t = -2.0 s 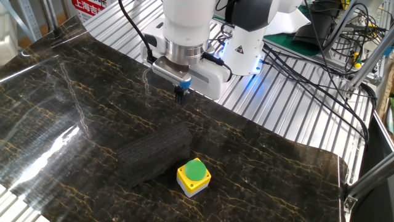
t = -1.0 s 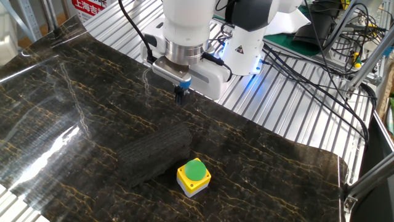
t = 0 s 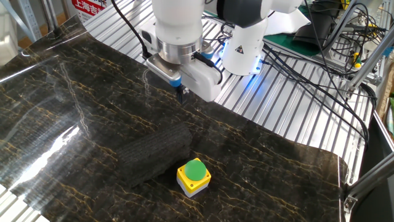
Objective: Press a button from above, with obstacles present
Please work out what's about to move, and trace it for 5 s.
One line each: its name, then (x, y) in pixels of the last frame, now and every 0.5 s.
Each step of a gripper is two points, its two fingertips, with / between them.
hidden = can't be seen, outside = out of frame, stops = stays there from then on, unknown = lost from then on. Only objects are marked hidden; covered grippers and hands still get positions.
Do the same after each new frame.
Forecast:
gripper: (182, 101)/(182, 101) (183, 100)/(183, 100) (187, 100)/(187, 100) (192, 106)/(192, 106) (198, 117)/(198, 117) (203, 127)/(203, 127) (204, 129)/(204, 129) (204, 129)/(204, 129) (205, 129)/(205, 129) (206, 134)/(206, 134) (207, 141)/(207, 141)

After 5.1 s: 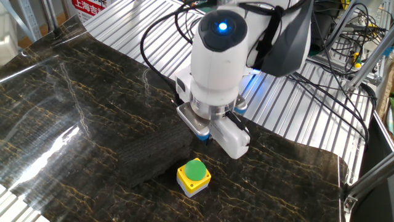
gripper: (207, 143)/(207, 143) (206, 150)/(206, 150) (202, 160)/(202, 160) (199, 164)/(199, 164) (196, 168)/(196, 168) stops

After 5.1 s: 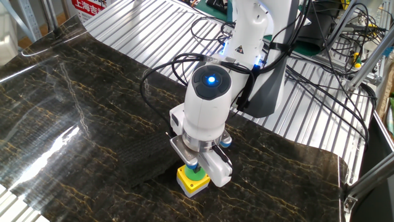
gripper: (196, 170)/(196, 170) (196, 173)/(196, 173) (196, 169)/(196, 169) (195, 164)/(195, 164) (191, 157)/(191, 157) (190, 156)/(190, 156) (189, 158)/(189, 158) (189, 158)/(189, 158) (186, 139)/(186, 139) (177, 129)/(177, 129) (175, 122)/(175, 122)

